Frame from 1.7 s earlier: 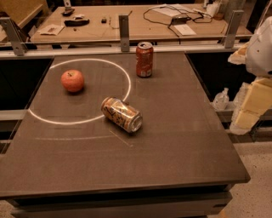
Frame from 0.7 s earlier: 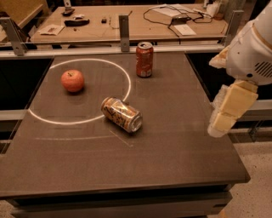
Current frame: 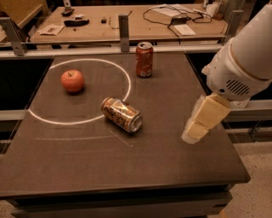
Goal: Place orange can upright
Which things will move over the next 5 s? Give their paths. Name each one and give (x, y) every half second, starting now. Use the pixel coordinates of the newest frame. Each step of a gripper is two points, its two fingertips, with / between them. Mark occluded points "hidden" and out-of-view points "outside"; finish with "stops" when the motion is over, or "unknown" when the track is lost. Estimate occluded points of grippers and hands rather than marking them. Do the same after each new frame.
robot gripper: (187, 139)/(203, 72) (173, 135)/(194, 73) (162, 132)/(185, 73) (152, 132)/(175, 72) (142, 135)/(165, 75) (131, 139)/(154, 77) (117, 140)/(141, 78) (102, 140)/(129, 79) (91, 141)/(121, 80) (93, 141)/(125, 83) (99, 141)/(129, 86)

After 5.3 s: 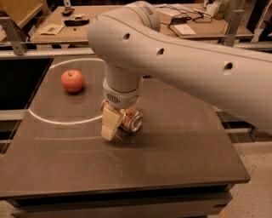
orange can: (122, 115) (121, 116) (120, 114) (121, 108) (115, 102) (117, 106) (122, 106) (124, 111) (127, 116) (130, 121) (132, 123)
robot gripper: (107, 138)/(130, 95) (114, 132)/(126, 109) (116, 129)/(125, 106) (115, 122)/(125, 101) (107, 114)/(120, 94) (110, 119)/(121, 97) (117, 123)/(125, 97) (118, 128)/(126, 102) (120, 132)/(129, 107) (123, 136)/(131, 112) (123, 137)/(133, 113)

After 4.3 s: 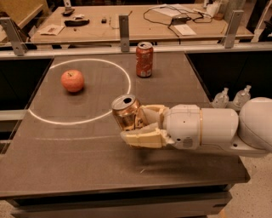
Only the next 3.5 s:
orange can: (130, 120) (131, 123) (132, 125) (133, 127) (131, 127) (134, 129) (136, 132) (136, 132)
robot gripper: (122, 136)/(131, 111) (123, 137)/(132, 113) (123, 138)/(134, 114) (123, 139)/(134, 115) (122, 141)/(133, 116) (120, 149)/(134, 112) (124, 164)/(143, 102) (131, 161)/(144, 99)

